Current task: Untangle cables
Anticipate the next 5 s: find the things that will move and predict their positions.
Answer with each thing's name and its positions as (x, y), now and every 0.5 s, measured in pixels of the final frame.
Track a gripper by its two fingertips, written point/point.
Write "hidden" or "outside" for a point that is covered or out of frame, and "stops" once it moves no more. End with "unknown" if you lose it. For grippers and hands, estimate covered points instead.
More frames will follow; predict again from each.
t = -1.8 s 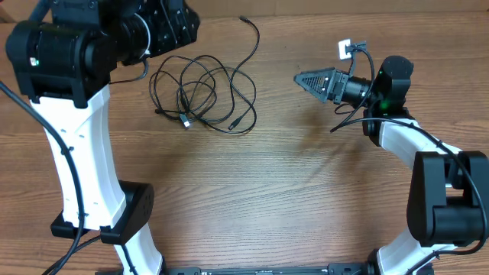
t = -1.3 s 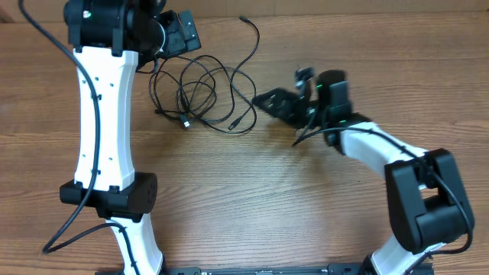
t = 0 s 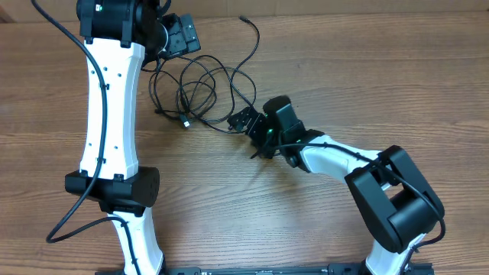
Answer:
black cable with slim silver plug: (223, 89) (224, 89) (224, 89) (229, 81) (252, 60) (286, 53) (307, 60) (328, 67) (336, 70) stops
black USB cable with silver tip: (191, 93) (191, 93) (191, 93) (192, 94) (199, 98) (213, 108) (223, 118) (232, 127) (236, 131) stops
thin black cable with black plugs: (200, 98) (200, 98) (200, 98) (200, 98) (208, 101) (224, 112) (238, 125) (253, 137) (258, 142) stops
robot's left gripper: (151, 60)/(192, 45) (151, 60)/(192, 45) (151, 60)/(192, 45) (151, 60)/(192, 45) (151, 60)/(192, 45) (151, 60)/(192, 45) (151, 60)/(192, 45) (151, 60)/(192, 45) (169, 57)/(210, 54) (246, 78)/(265, 99) (280, 78)/(289, 109)
robot's right gripper: (230, 122)/(251, 141) (232, 116)/(243, 130) (241, 130)/(241, 130) (259, 101)/(259, 101) outside outside outside outside outside outside outside

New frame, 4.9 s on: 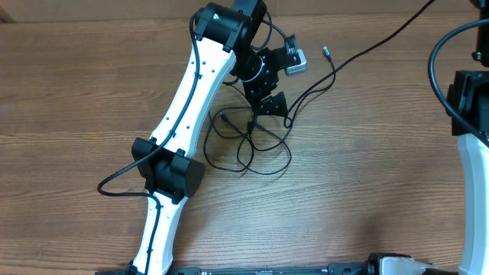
black cable with slim silver plug: (339, 69) (339, 69) (339, 69) (338, 60) (300, 32) (282, 16) (271, 22) (260, 39) (269, 60) (298, 79) (297, 84)
robot's left gripper: (277, 82)/(286, 112) (293, 97)/(299, 123) (297, 111)/(297, 111) (283, 105)/(283, 105) (223, 55)/(223, 55) (189, 33)/(189, 33) outside outside (232, 3)/(232, 3) (264, 15)/(264, 15) (274, 20)/(274, 20)
robot's right gripper: outside outside outside outside outside outside outside outside/(413, 26) (348, 17)/(379, 13) (306, 47)/(329, 20) (312, 32)/(312, 31)

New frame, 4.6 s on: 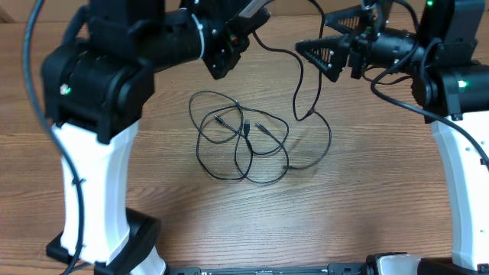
black cable with slim silver plug: (304, 82) (295, 84) (301, 86) (312, 85) (332, 79) (343, 76) (351, 73) (358, 67) (365, 61) (397, 70) (428, 79)
robot's left gripper: (267, 18)/(267, 18) (276, 20)/(276, 21) (287, 31)/(287, 31) (282, 49)/(282, 50) (314, 67)/(314, 67) (313, 63)/(328, 91) (292, 48)/(317, 89) (271, 31)/(303, 77) (269, 31)/(302, 77) (266, 40)/(298, 84) (263, 49)/(294, 92)
robot's right gripper: (300, 49)/(322, 21) (309, 35)/(314, 28) (313, 26)/(313, 26) outside outside outside outside outside outside outside outside

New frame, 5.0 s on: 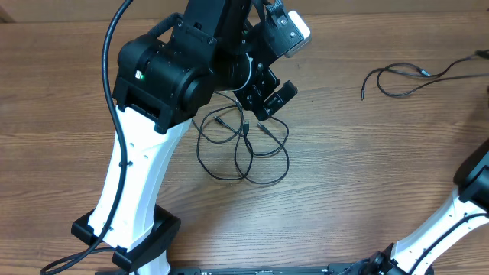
black cable with slim silver plug: (428, 79) (433, 83) (436, 86) (436, 86) (436, 86) (435, 83) (434, 73) (434, 67) stops
robot's left gripper: (263, 49)/(294, 92) (263, 49)/(294, 92) (263, 49)/(294, 92) (264, 47)/(293, 93) (263, 46)/(291, 93) (261, 45)/(289, 92) (259, 47)/(287, 93) (260, 44)/(288, 91) (256, 44)/(285, 91) (180, 34)/(223, 65) (117, 33)/(164, 48)
robot's right gripper: outside outside outside (459, 106)/(487, 122) (444, 127)/(478, 134) (449, 116)/(486, 120) (435, 88)/(470, 91) (436, 83)/(470, 89) (448, 85)/(485, 92) (393, 85)/(427, 85) (286, 105)/(313, 93)

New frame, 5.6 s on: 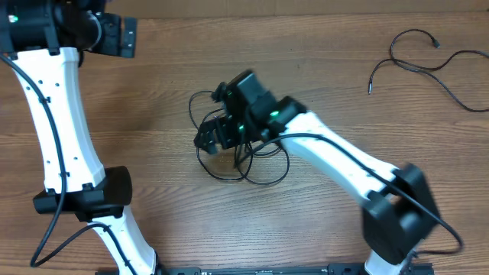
black USB cable with silver tip: (231, 136) (231, 136) (231, 136) (234, 130) (246, 98) (254, 77) (260, 62) (266, 47) (272, 44) (287, 65) (306, 74)
thin black cable with black plugs: (255, 145) (255, 145) (255, 145) (256, 143) (263, 131) (271, 121) (280, 110) (289, 100) (294, 99) stops
robot's left gripper: (84, 35)/(132, 41) (76, 51)/(120, 51) (80, 54)/(122, 52) stops
robot's right gripper: (197, 146)/(226, 136) (181, 151)/(209, 142) (179, 151)/(202, 146) (188, 149)/(190, 149) (224, 105)/(224, 105) outside (240, 0)/(240, 0) outside outside (267, 28)/(267, 28) (312, 58)/(312, 58)

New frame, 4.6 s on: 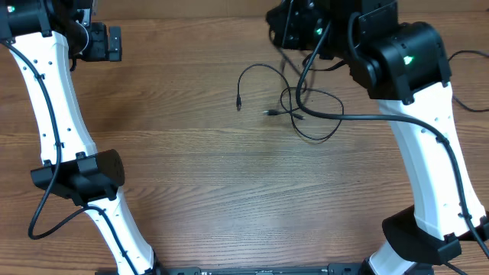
black USB cable with silver tip: (290, 70) (309, 75) (343, 75) (371, 76) (386, 95) (420, 55) (400, 57) (379, 59) (379, 72) (365, 79) (407, 82)
thin black cable with black plugs: (294, 102) (295, 102) (295, 102) (296, 102) (295, 105) (313, 99) (306, 100) (299, 101) (303, 106) (299, 107) (309, 107)
robot's right gripper: (275, 21)/(275, 21) (323, 54)/(323, 54) (398, 17)/(398, 17) (411, 41)/(411, 41) (452, 59)/(452, 59) outside (320, 36)/(320, 36) outside (449, 25)/(449, 25) (404, 42)/(404, 42) outside

